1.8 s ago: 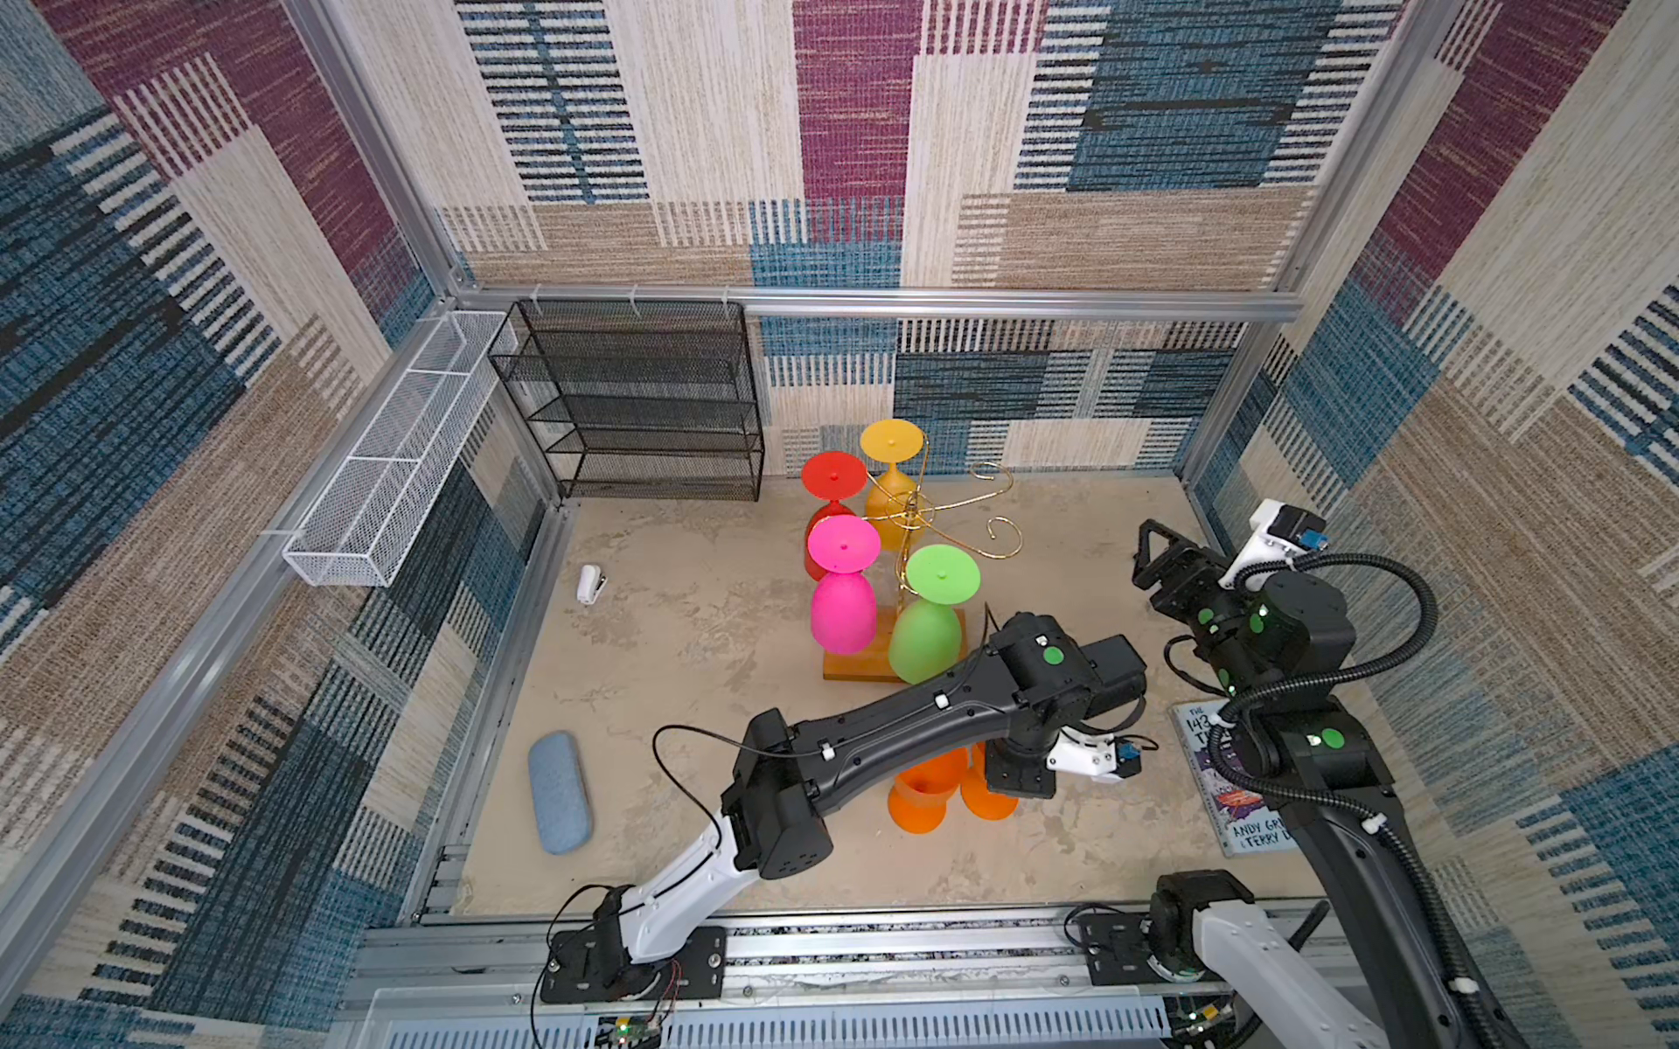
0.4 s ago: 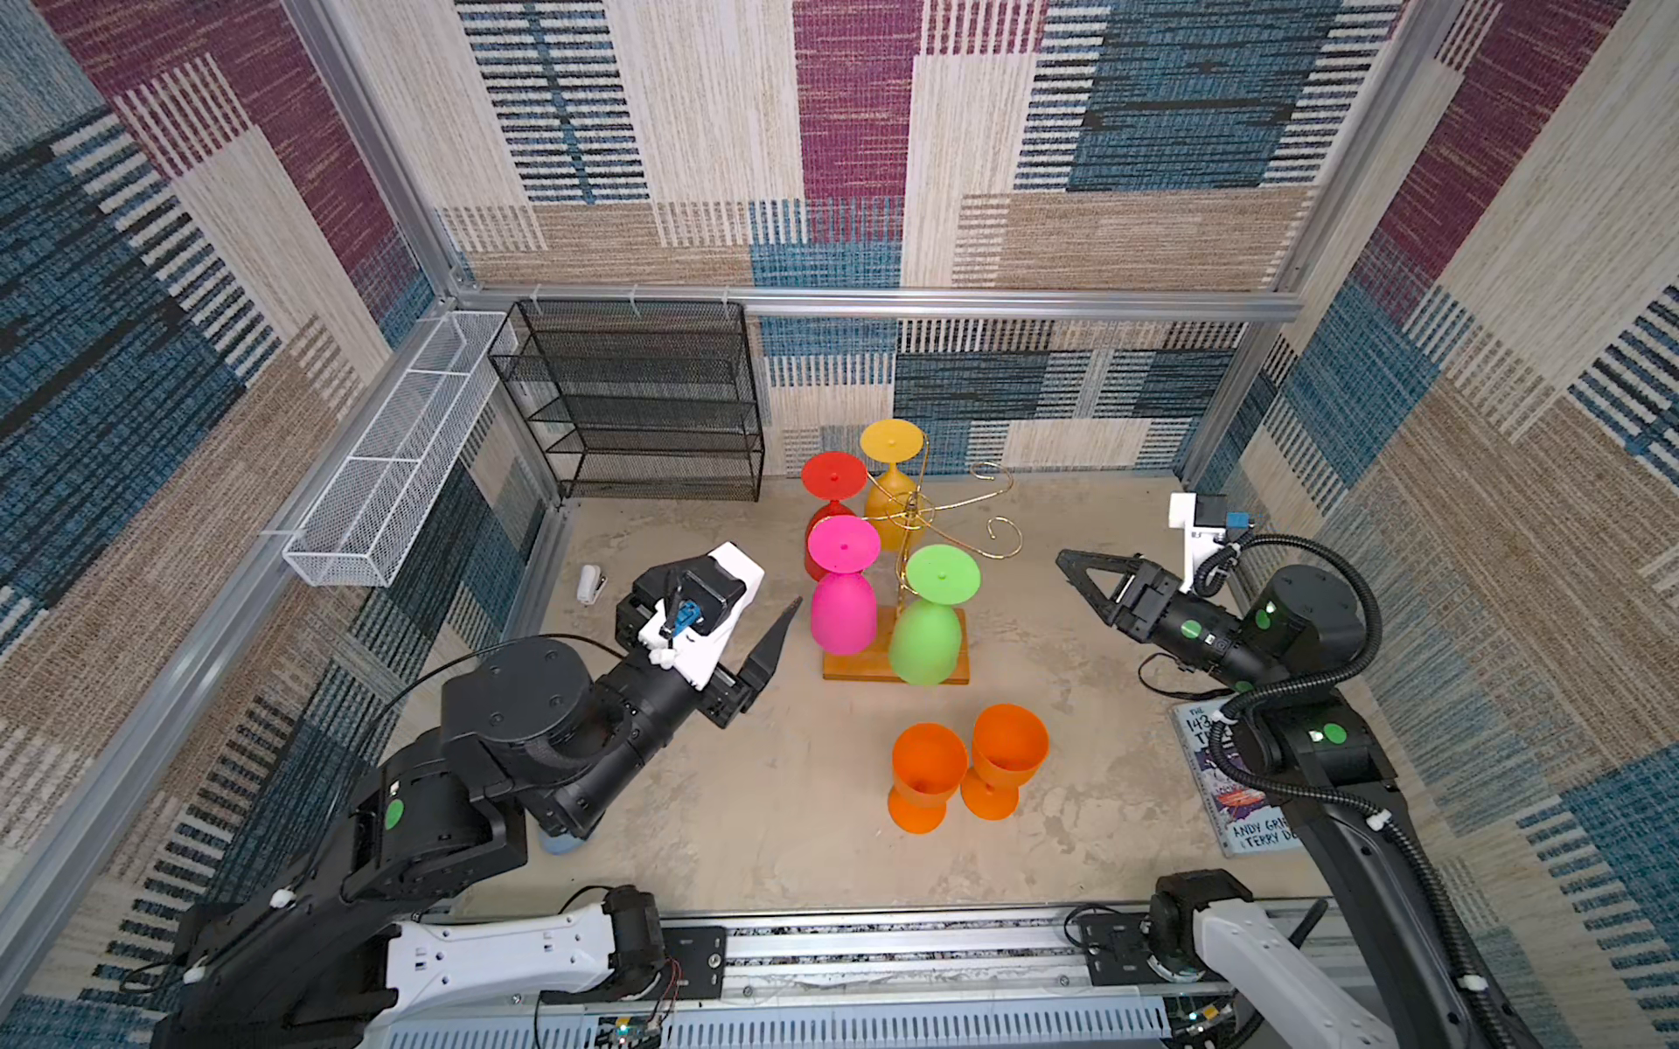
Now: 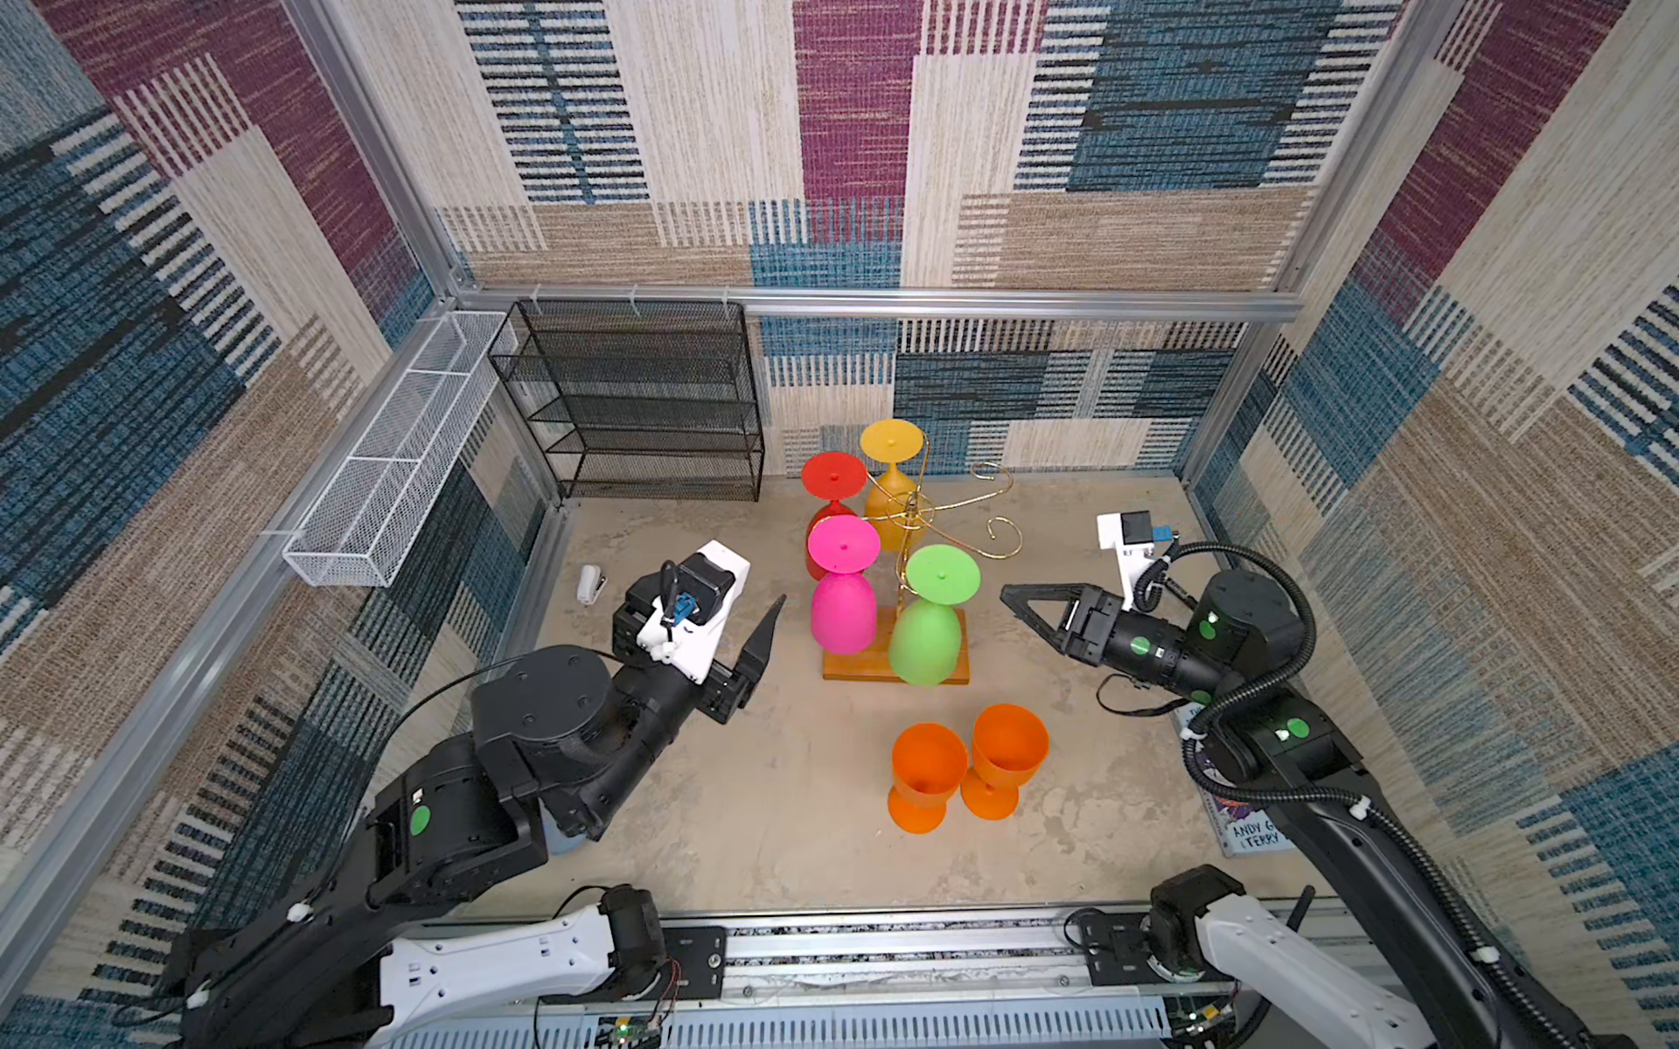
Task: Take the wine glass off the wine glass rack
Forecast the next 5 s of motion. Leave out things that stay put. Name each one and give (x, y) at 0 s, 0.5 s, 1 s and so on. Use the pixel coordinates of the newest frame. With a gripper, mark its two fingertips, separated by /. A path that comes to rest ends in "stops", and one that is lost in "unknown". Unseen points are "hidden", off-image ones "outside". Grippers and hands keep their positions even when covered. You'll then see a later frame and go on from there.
green wine glass: (931, 622) (931, 622) (931, 622) (931, 622) (937, 606) (942, 593) (940, 590) (931, 593) (924, 590) (916, 588) (903, 594)
robot's left gripper: (723, 558)/(786, 598) (752, 560)/(810, 596) (767, 567)/(820, 600) (771, 572)/(823, 604) stops
robot's right gripper: (1003, 593)/(1013, 598) (982, 584)/(991, 590) (972, 573)/(980, 579) (964, 570)/(968, 574) (966, 571)/(968, 573) (969, 567)/(970, 568) (969, 564)/(970, 565) (965, 564)/(966, 565) (952, 562)/(952, 563) (952, 552)/(952, 553) (931, 567)/(931, 568)

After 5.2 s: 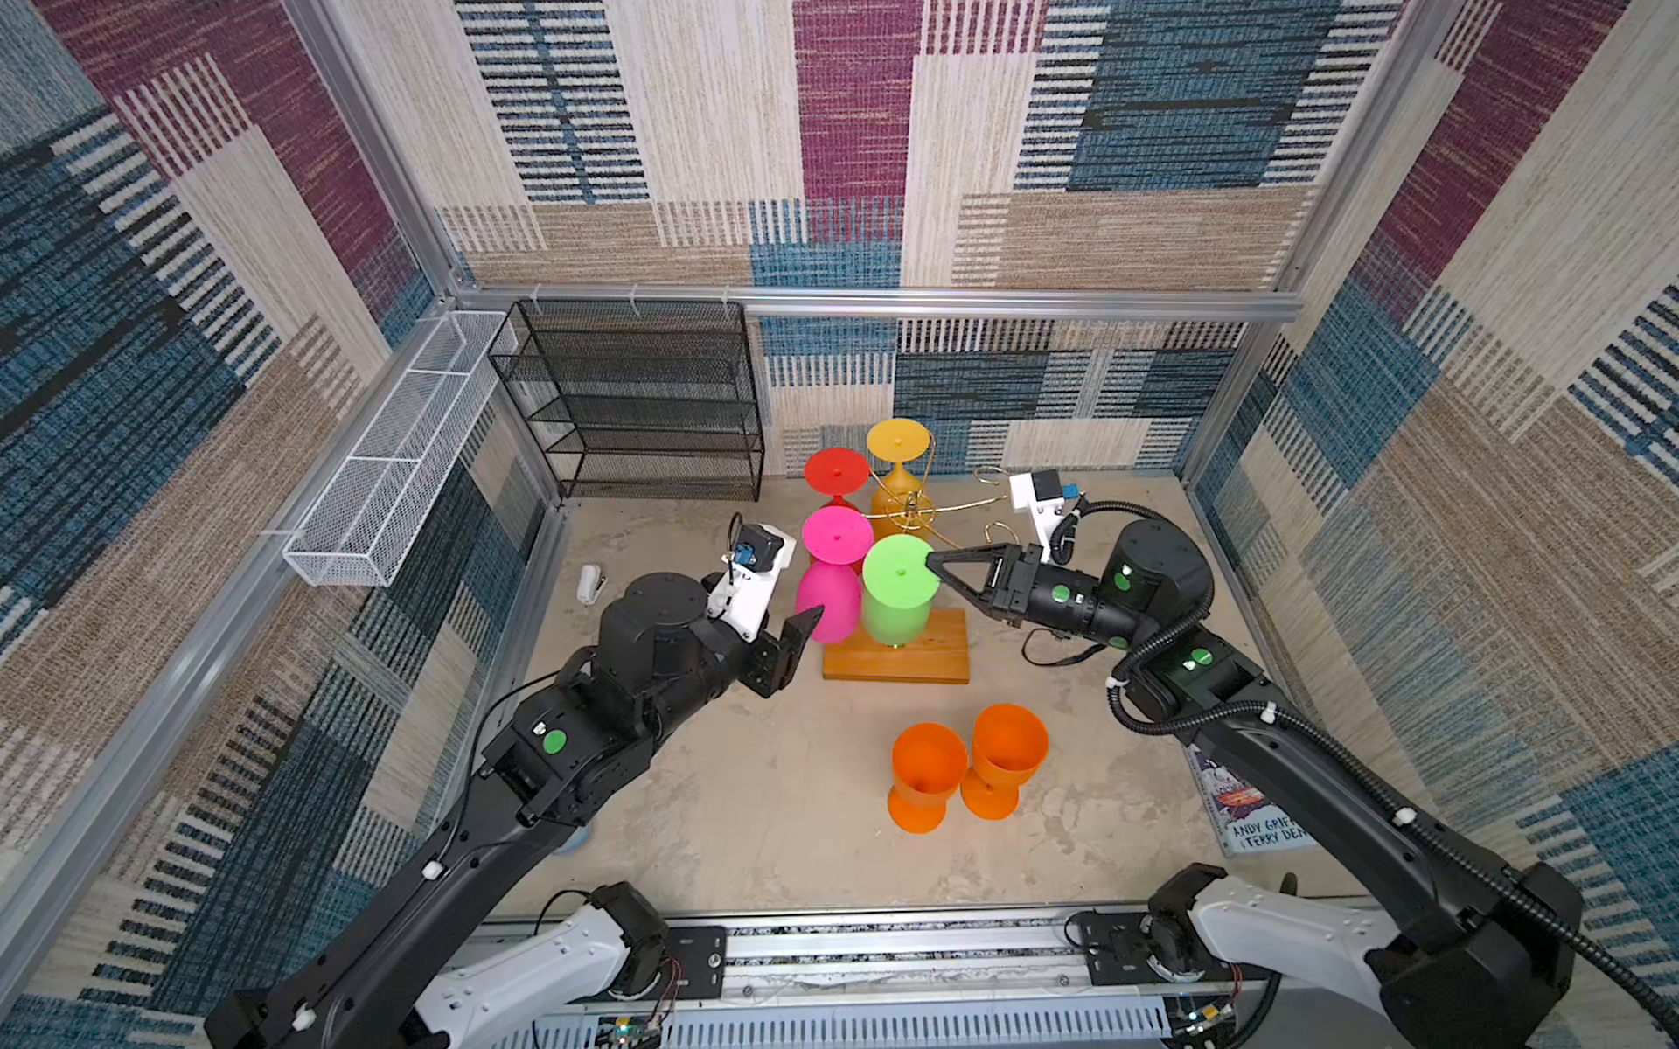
green wine glass: (900, 593) (900, 572) (926, 559) (958, 593) (1018, 593) (1014, 545) (1001, 532) (979, 544) (961, 541) (949, 536) (937, 532)
robot's left gripper: (774, 581)/(820, 609) (774, 581)/(820, 610) (777, 583)/(823, 612) (779, 583)/(825, 612) (783, 583)/(827, 613) (835, 564)/(876, 602) (867, 542)/(897, 592) (862, 493)/(858, 532) (872, 508)/(859, 547) (883, 528)/(876, 545) (873, 553)/(872, 556)
robot's right gripper: (928, 561)/(928, 562) (930, 540)/(931, 540) (961, 535)/(961, 535) (992, 569)/(992, 569) (1061, 587)/(1061, 587) (1104, 562)/(1104, 561) (1092, 565)/(1090, 563) (1083, 584)/(1081, 582) (1068, 572)/(1065, 570) (1060, 562)/(1058, 560) (1062, 530)/(1045, 513)

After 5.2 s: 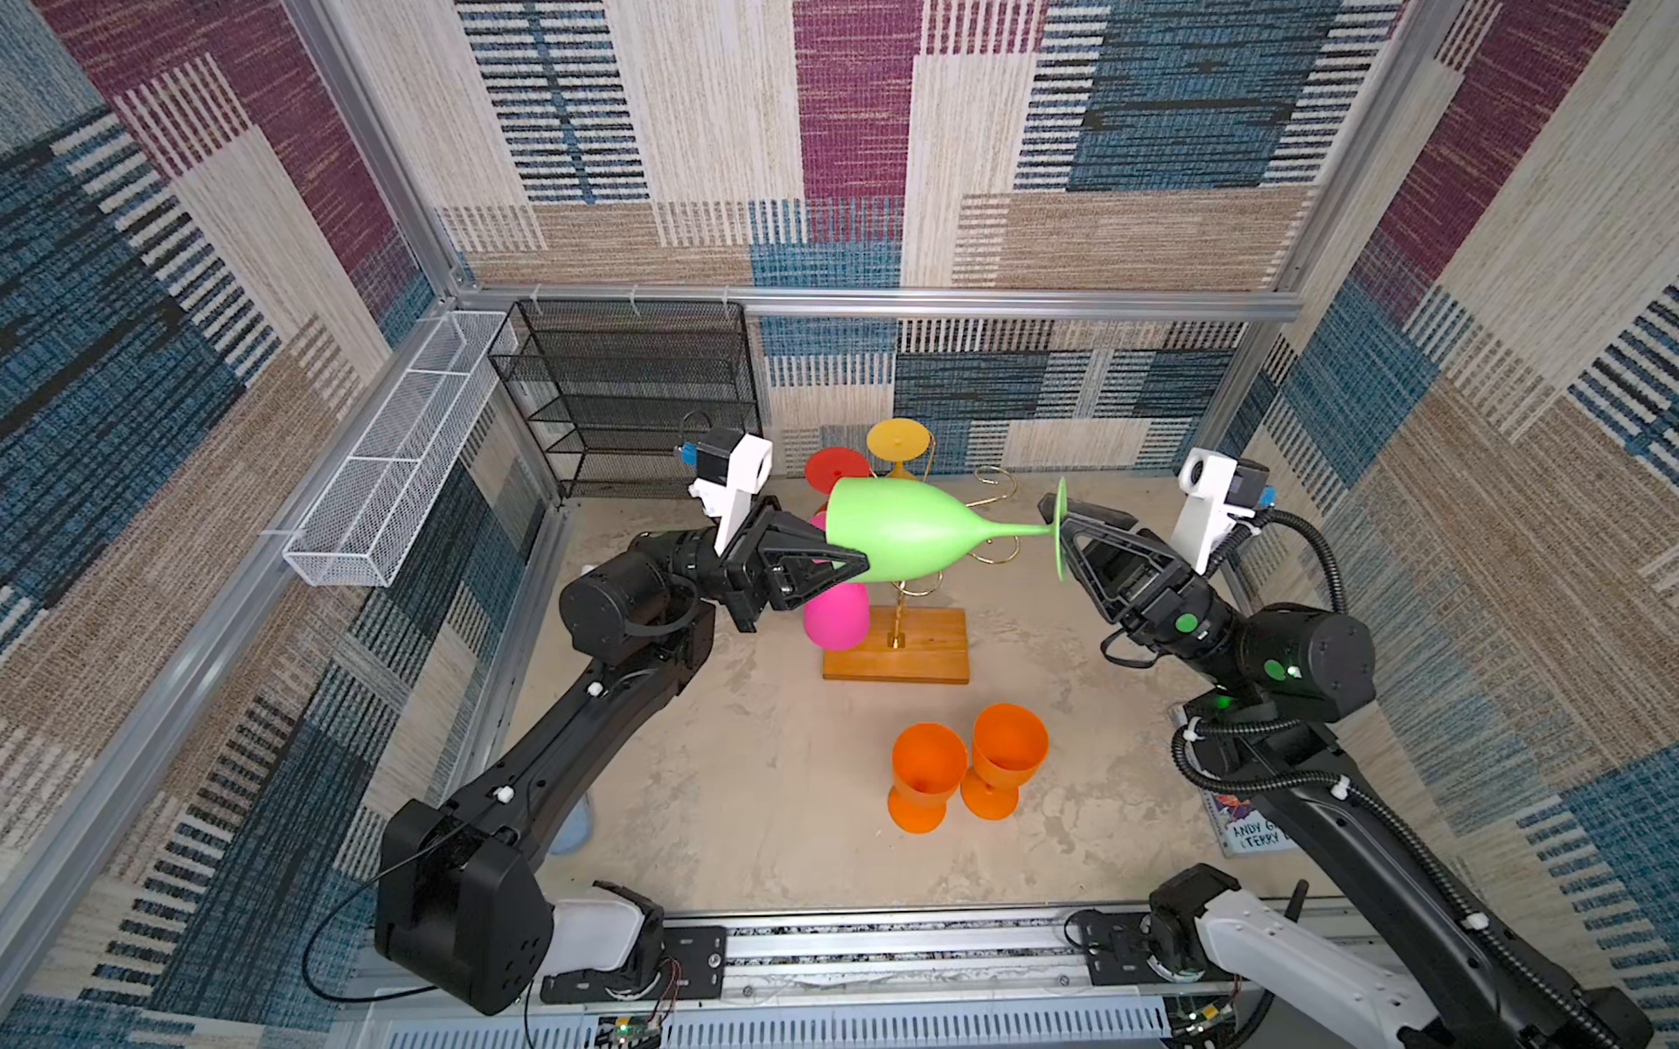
green wine glass: (931, 530) (931, 527) (892, 539) (805, 611) (763, 701) (792, 741) (821, 757) stops
robot's left gripper: (869, 557)/(867, 559) (869, 557)/(868, 559) (841, 559)/(842, 562) (764, 657)/(766, 660) (741, 737)/(743, 739) (781, 767)/(783, 769) (826, 775)/(828, 777) (835, 779)/(837, 781) (840, 777)/(846, 785) (839, 752)/(858, 777) (801, 681)/(829, 707)
robot's right gripper: (1058, 527)/(1041, 504) (1117, 510)/(1126, 495) (1155, 521)/(1182, 522) (1128, 528)/(1162, 534) (1094, 534)/(1133, 543) (1070, 538)/(1111, 548) (1065, 545)/(1105, 554) stops

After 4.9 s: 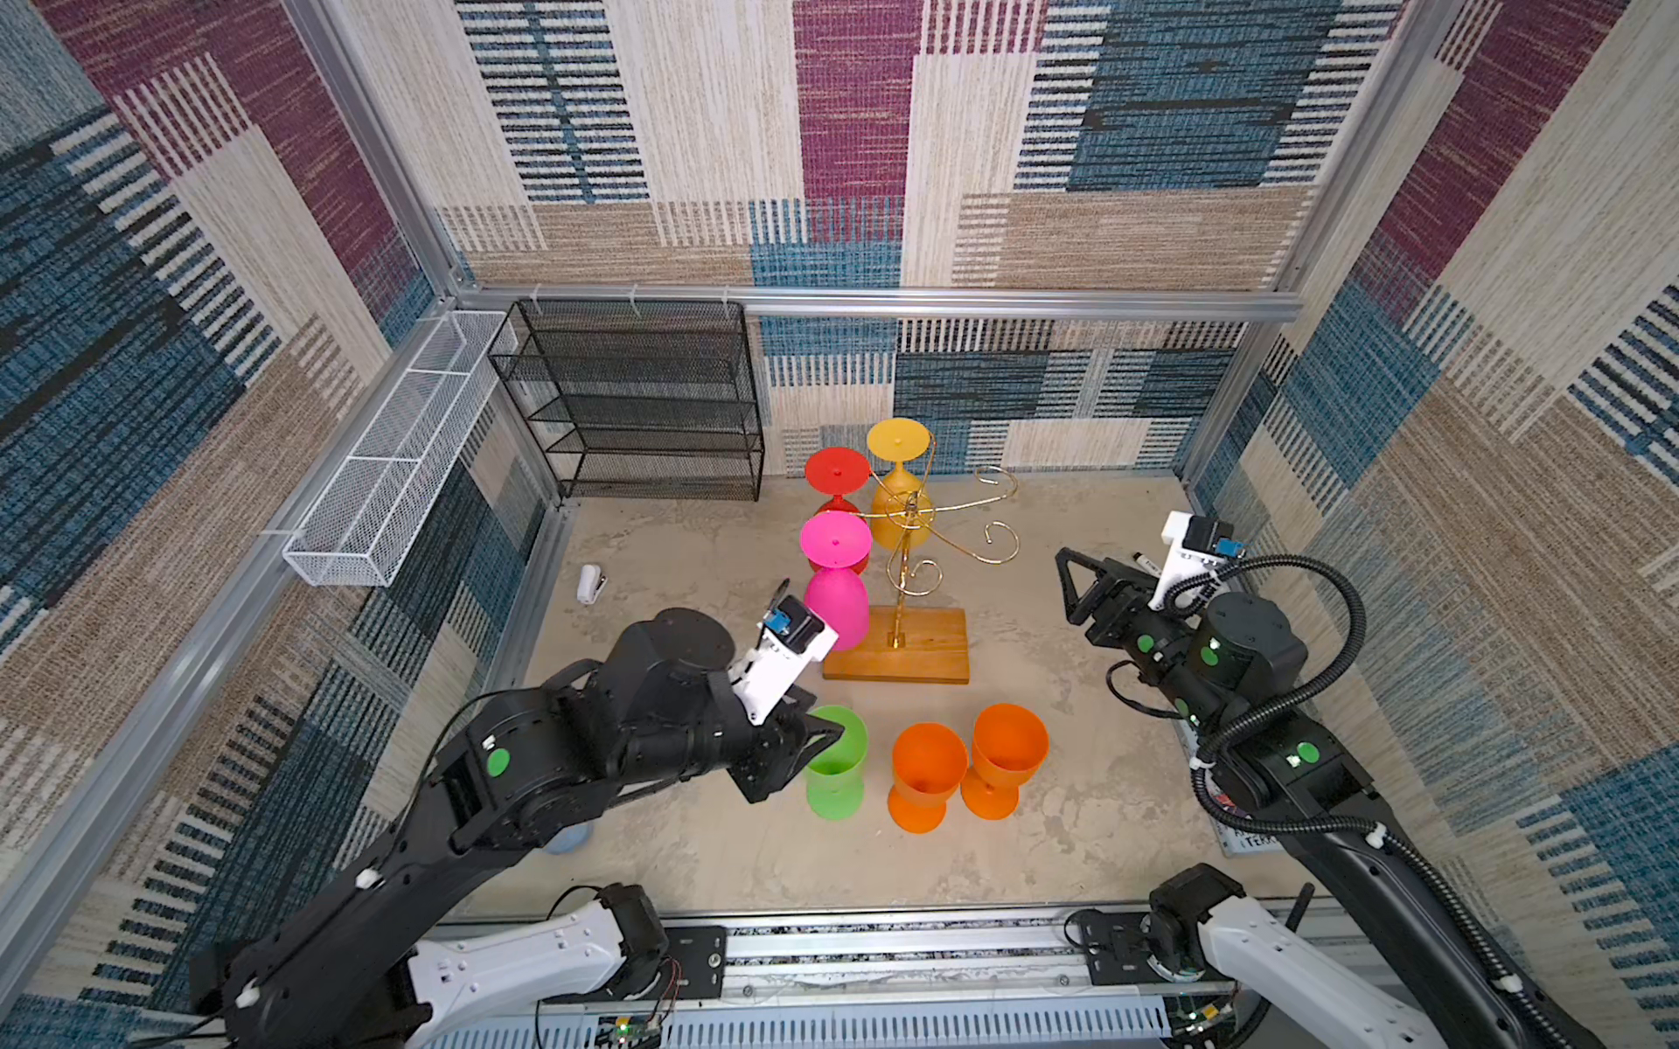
robot's left gripper: (815, 703)/(842, 732) (780, 601)/(803, 601) (797, 560)/(801, 543) (796, 554)/(799, 537) (802, 551)/(805, 534) (803, 544)/(805, 529) (804, 543)/(806, 529) (805, 542)/(808, 530) stops

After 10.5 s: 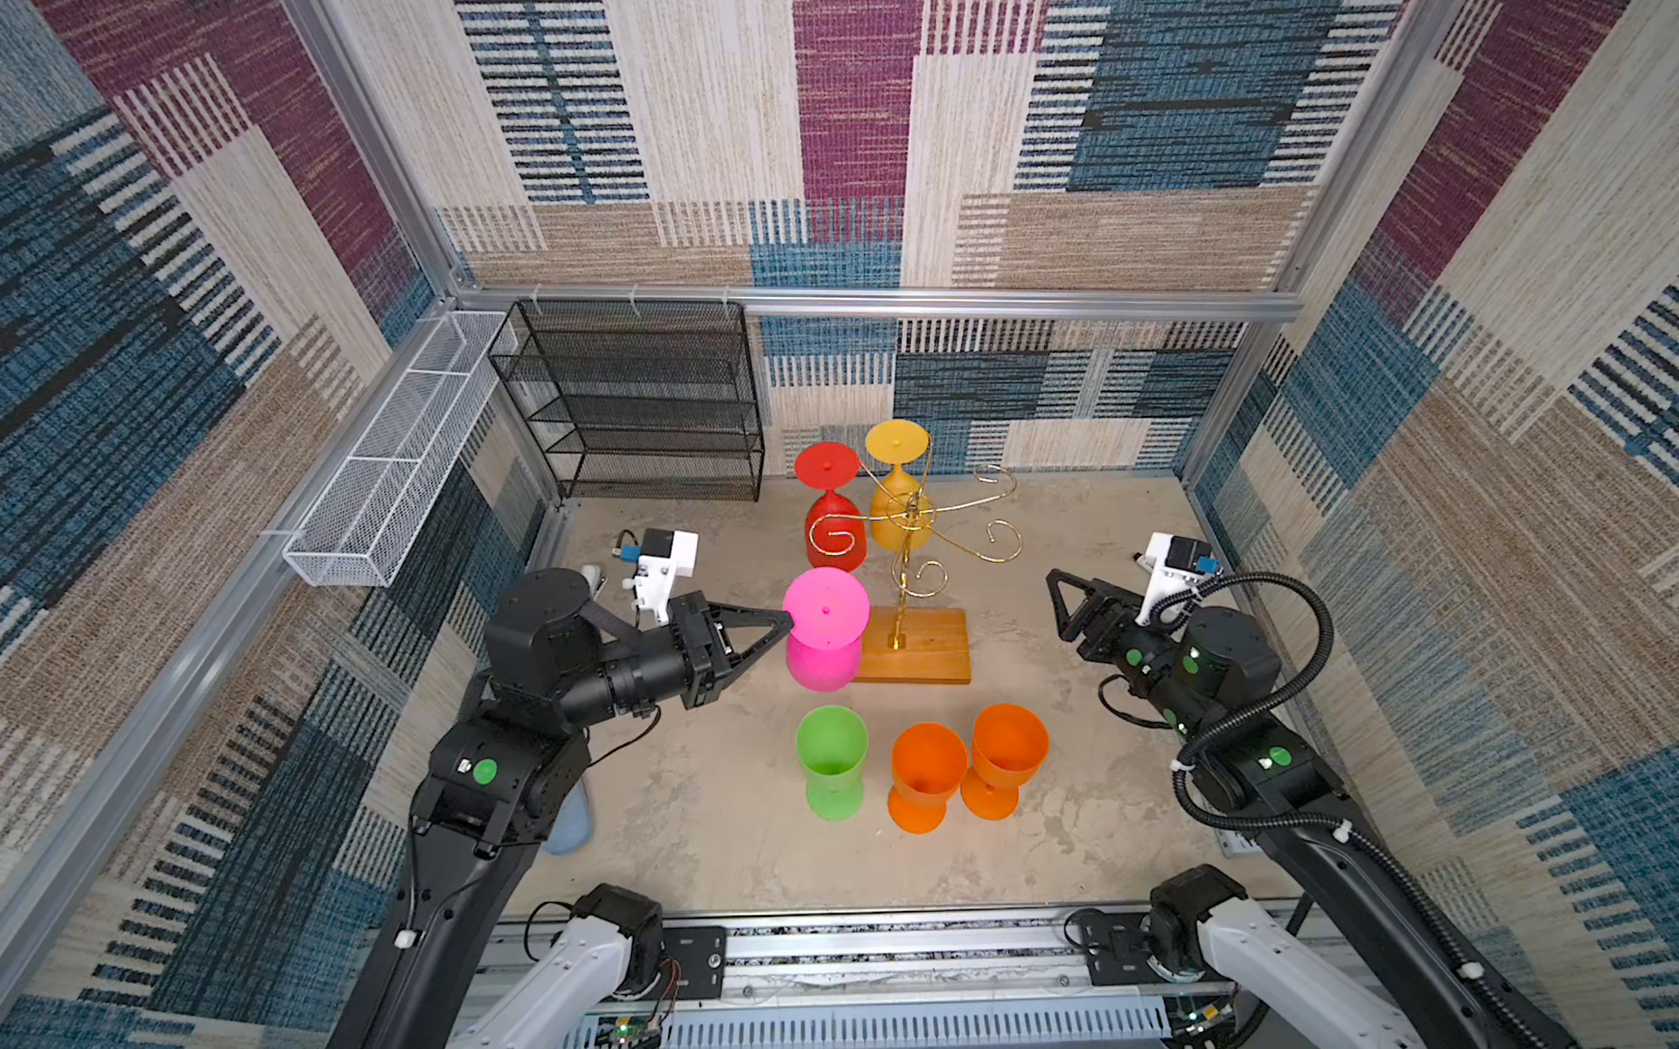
pink wine glass: (824, 632) (816, 572) (858, 496) (942, 476) (983, 481) (992, 486) (996, 484) (1001, 489) (1009, 493) (1015, 495) (1044, 483)
robot's left gripper: (790, 621)/(791, 620) (756, 595)/(756, 595) (807, 490)/(807, 489) (882, 474)/(881, 473) (919, 482)/(919, 481) (910, 484)/(910, 483) (912, 482)/(911, 481) (911, 488)/(910, 487) (915, 483)/(914, 482) (914, 477)/(913, 476) (926, 467)/(917, 457)
robot's right gripper: (1052, 574)/(1090, 583) (1045, 570)/(1082, 578) (1048, 564)/(1079, 560) (1043, 576)/(1062, 548) (1056, 579)/(1073, 540) (1057, 570)/(1072, 537) (1046, 583)/(1052, 541) (1045, 567)/(1050, 531) (1050, 568)/(1053, 540) (1057, 563)/(1059, 552) (1074, 562)/(1075, 560)

